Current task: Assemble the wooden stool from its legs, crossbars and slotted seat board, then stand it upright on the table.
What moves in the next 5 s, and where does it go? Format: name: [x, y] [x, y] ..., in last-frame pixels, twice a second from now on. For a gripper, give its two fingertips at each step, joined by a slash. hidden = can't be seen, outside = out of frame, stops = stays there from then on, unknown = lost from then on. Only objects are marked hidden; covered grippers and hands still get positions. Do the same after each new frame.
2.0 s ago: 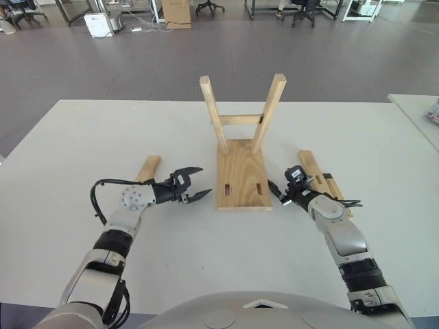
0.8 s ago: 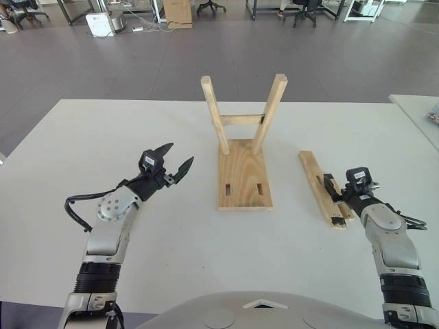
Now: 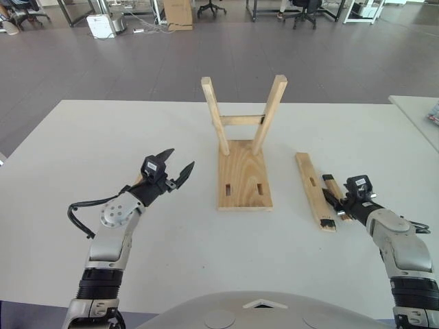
short wooden crossbar: [338, 197] [340, 199] [319, 168] [291, 129] [263, 90] [223, 82] [175, 106] [130, 165] [130, 166] [129, 167] [130, 172]
left gripper: [175, 149]/[195, 161] [179, 156]/[198, 167] [200, 126]/[218, 134] [226, 86]/[242, 92] [251, 47]/[266, 49] [207, 38]/[219, 43] [160, 69]/[170, 73] [121, 142]/[128, 143] [122, 144]/[129, 145] [121, 146]/[128, 147] [120, 152]/[127, 153]
right gripper: [322, 188]/[345, 184] [329, 192]/[343, 189] [307, 163]/[320, 158] [277, 126]/[292, 118] [248, 89]/[265, 77] [242, 112]/[260, 100] [241, 128]/[260, 117] [248, 133]/[268, 124] [253, 129]/[273, 119] [248, 128]/[269, 118] [246, 129]/[266, 119]

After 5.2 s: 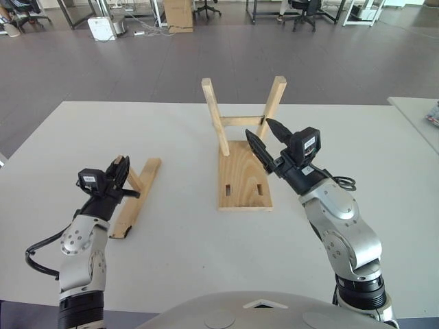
short wooden crossbar: [131, 175] [127, 174] [128, 176] [133, 157] [155, 87] [166, 70] [172, 87] [191, 108] [230, 132] [239, 158] [243, 161]
slotted wooden leg: [135, 197] [136, 197] [136, 199] [152, 181] [221, 106] [246, 90] [240, 112] [246, 129] [271, 138] [279, 154] [283, 156]
left gripper: [121, 156]/[128, 156] [118, 174]/[137, 174] [131, 191]/[149, 196] [144, 179]/[160, 185] [193, 125]/[211, 139] [212, 115]/[230, 131] [212, 132]/[226, 147] [200, 155]/[211, 167] [171, 185]/[179, 192] [175, 181]/[185, 192] [180, 182]/[189, 193]
right gripper: [246, 129]/[265, 119] [244, 129]/[264, 118] [245, 130]/[266, 120] [253, 118]/[274, 107] [261, 88]/[280, 62] [261, 75]/[276, 53] [256, 75]/[266, 67] [261, 83]/[265, 86] [282, 101]/[279, 113] [279, 128]/[279, 147] [282, 129]/[284, 148]

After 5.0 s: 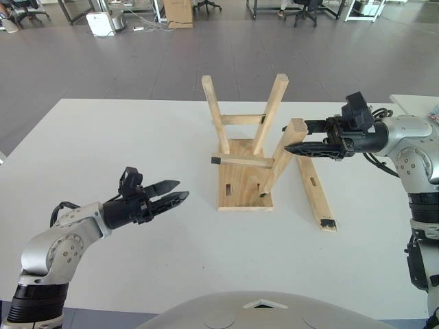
slotted wooden seat board with two fitted legs: [244, 155] [244, 155] [240, 156] [238, 157] [239, 163] [241, 167] stops
short wooden crossbar: [243, 161] [242, 162] [239, 169] [236, 166] [239, 177] [241, 182] stops
slotted wooden leg: [283, 156] [282, 156] [277, 163] [274, 162] [281, 172] [284, 177] stops
slotted wooden leg: [315, 191] [315, 191] [315, 191] [315, 191] [315, 191] [319, 189] [320, 189] [326, 182] [303, 143] [259, 84] [236, 76]
left gripper: [180, 182]/[189, 193] [183, 183]/[192, 194] [185, 184]/[194, 196] [187, 188]/[196, 199] [189, 188]/[199, 199] [186, 199]/[196, 209] [185, 207]/[195, 218] [178, 181]/[191, 190] [185, 113]/[198, 117] [201, 21]/[214, 22] [204, 5]/[219, 5]
right gripper: [282, 129]/[284, 148] [280, 131]/[283, 149] [277, 141]/[280, 160] [274, 138]/[277, 156] [265, 173]/[268, 193] [305, 178]/[302, 198] [321, 182]/[303, 193] [330, 182]/[314, 187] [314, 151]/[302, 160] [281, 101]/[270, 120] [273, 97]/[264, 120]

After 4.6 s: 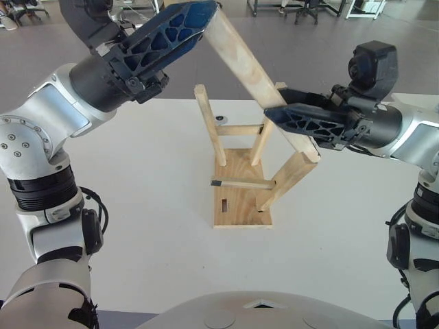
slotted wooden leg: [250, 73] [233, 77] [185, 47] [150, 130] [176, 165] [194, 176] [196, 177] [198, 178] [204, 179] [206, 179] [206, 184]
left gripper: [204, 3]/[217, 3] [204, 6]/[219, 6] [142, 18]/[157, 22] [152, 99]/[159, 117] [179, 138]/[180, 158] [201, 151]/[200, 171] [204, 153]/[203, 174] [206, 157]/[205, 178] [215, 158]/[214, 178] [219, 160]/[219, 179] [216, 185]/[222, 208]
right gripper: [274, 90]/[264, 112] [272, 99]/[264, 122] [294, 39]/[295, 49] [332, 18]/[328, 26] [315, 32]/[309, 41] [307, 35]/[301, 44] [307, 33]/[301, 43] [298, 44]/[292, 55] [263, 103]/[255, 115] [265, 100]/[257, 112] [265, 97]/[257, 109]

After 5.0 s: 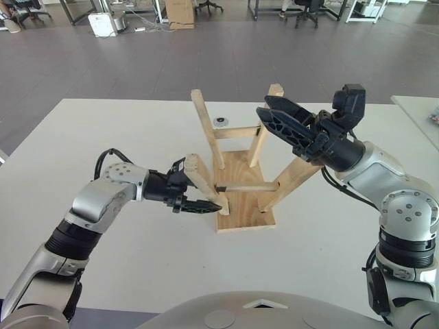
slotted wooden seat board with two fitted legs: [241, 169] [241, 169] [240, 169] [238, 166] [237, 163] [235, 160] [235, 160] [236, 159] [237, 159] [226, 159] [223, 159]
short wooden crossbar: [247, 186] [248, 185] [245, 185] [246, 180] [246, 175] [247, 171] [247, 171] [248, 172] [249, 171] [230, 173] [221, 172]
slotted wooden leg: [290, 180] [292, 178] [289, 178] [287, 171] [285, 164] [283, 158] [284, 158] [286, 157] [287, 157] [270, 162] [261, 165]
slotted wooden leg: [206, 184] [209, 181] [205, 182] [208, 178] [210, 175] [212, 173] [212, 173] [213, 172] [214, 172] [192, 169] [183, 165]
left gripper: [216, 185]/[222, 208] [205, 160]/[204, 193] [163, 163]/[174, 190] [165, 166]/[178, 192] [168, 168]/[183, 193] [171, 170]/[187, 194] [175, 169]/[191, 193] [177, 168]/[194, 191] [179, 169]/[195, 193] [173, 191]/[195, 207] [102, 162]/[143, 159]
right gripper: [265, 97]/[257, 109] [267, 95]/[259, 107] [303, 23]/[282, 38] [300, 36]/[275, 57] [298, 50]/[269, 76] [287, 77]/[258, 106] [251, 136]/[235, 158] [274, 93]/[250, 116] [381, 41]/[345, 58] [272, 191]/[261, 209] [334, 136]/[305, 142]

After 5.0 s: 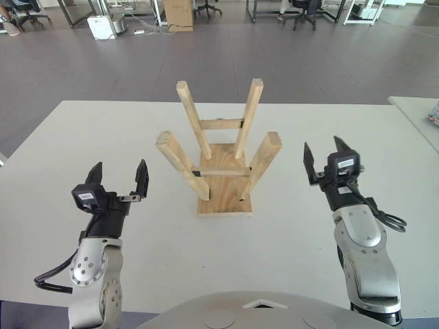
slotted wooden seat board with two fitted legs: [223, 159] [225, 159] [223, 160] [223, 160] [222, 160] [221, 160] [221, 159] [220, 158] [219, 157] [204, 152] [221, 159]
short wooden crossbar: [221, 172] [228, 172] [226, 174] [223, 178] [221, 180] [220, 178] [219, 177] [218, 174] [218, 172] [178, 164] [222, 175]
slotted wooden leg: [261, 165] [267, 163] [264, 165] [263, 168] [262, 170] [260, 170] [258, 170] [257, 167] [256, 164] [205, 166] [261, 167]
slotted wooden leg: [183, 165] [193, 165] [189, 168] [185, 172] [183, 173] [181, 172] [181, 170] [181, 168] [182, 166] [146, 147] [184, 169]
left gripper: [102, 162]/[143, 159] [146, 134]/[184, 143] [119, 130]/[158, 139] [146, 113]/[181, 123] [176, 99]/[209, 110] [175, 88]/[209, 100] [163, 94]/[199, 105] [137, 124]/[173, 132] [110, 154]/[147, 158] [112, 160]/[146, 167] [165, 175]/[188, 198]
right gripper: [334, 136]/[305, 142] [296, 125]/[269, 144] [307, 110]/[281, 127] [292, 100]/[268, 111] [275, 97]/[251, 106] [274, 91]/[249, 99] [271, 103]/[248, 112] [266, 140]/[248, 152] [260, 177]/[248, 193] [260, 156]/[248, 169] [269, 116]/[253, 126]

